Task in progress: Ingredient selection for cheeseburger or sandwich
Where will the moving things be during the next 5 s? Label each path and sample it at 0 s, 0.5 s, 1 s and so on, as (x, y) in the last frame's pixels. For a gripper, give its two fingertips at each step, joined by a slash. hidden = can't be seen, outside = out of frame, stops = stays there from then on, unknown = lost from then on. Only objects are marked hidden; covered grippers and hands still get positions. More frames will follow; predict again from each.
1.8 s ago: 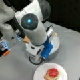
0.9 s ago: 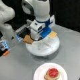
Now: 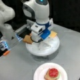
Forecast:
bread slice: (29, 39) (29, 39) (29, 39) (29, 39) (29, 39) (29, 39) (29, 39) (29, 39) (29, 39) (28, 39) (28, 41)
yellow cheese slice: (53, 34) (53, 34) (53, 34) (53, 34) (53, 34) (53, 34) (53, 34) (53, 34) (53, 34) (52, 34) (51, 33)
gripper: (40, 41)/(47, 35) (38, 41)/(45, 35) (37, 43)/(44, 37) (38, 43)/(44, 37) (39, 43)/(45, 37) (39, 43)/(46, 37) (39, 43)/(45, 38) (39, 43)/(45, 38) (39, 44)/(45, 38) (38, 44)/(45, 39) (39, 45)/(44, 39)

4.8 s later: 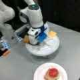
bread slice: (28, 40) (28, 43) (30, 47) (31, 49) (33, 50) (35, 51) (35, 51) stops
yellow cheese slice: (52, 34) (48, 33) hidden hidden hidden (35, 34) (35, 34) (36, 34) hidden hidden (36, 34)
brown burger patty: hidden (32, 35) (30, 37) (29, 40) (28, 41) (28, 43) (28, 43) (28, 42) (28, 42) hidden hidden
gripper: (39, 45)/(45, 39) (40, 45)/(43, 39) (42, 45)/(42, 39) (43, 46)/(40, 40) (44, 46)/(40, 40) (44, 46)/(40, 40) (44, 47)/(40, 40) (41, 43)/(41, 35) (37, 41)/(40, 33) (29, 44)/(36, 36) (25, 48)/(33, 39)

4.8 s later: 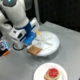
gripper: (27, 46)/(35, 38) (25, 50)/(32, 40) (27, 51)/(33, 40) (27, 54)/(32, 44) (29, 56)/(33, 45) (30, 55)/(33, 45) (30, 56)/(32, 45) (32, 55)/(33, 45) (32, 55)/(34, 45) (32, 55)/(34, 44) (32, 53)/(33, 46)

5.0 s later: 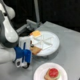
bread slice: (35, 50) (34, 50) (34, 49) (34, 49) (39, 52) (46, 58) (53, 65) (60, 72) (58, 72) (54, 72) (54, 72)
gripper: (32, 53)/(33, 46) (33, 50)/(33, 49) (32, 51)/(32, 49) (30, 50)/(31, 48) (35, 51)/(35, 49) (49, 63)/(50, 61) (57, 73)/(58, 72) (59, 73)/(60, 71) (57, 72)/(57, 70) (54, 72)/(54, 71) (53, 71)/(54, 70)

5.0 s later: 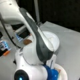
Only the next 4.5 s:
bread slice: (54, 72) (54, 72) (53, 72) (53, 72) (55, 74) (56, 75) (57, 76) (57, 77) stops
gripper: (53, 71)/(54, 70) (53, 71)/(54, 70) (53, 71)/(53, 70) (52, 71)/(53, 70) (52, 74)/(53, 68) (50, 78)/(53, 66) (49, 79)/(52, 66) (49, 76)/(56, 63) (51, 59)/(58, 47) (44, 44)/(52, 35)

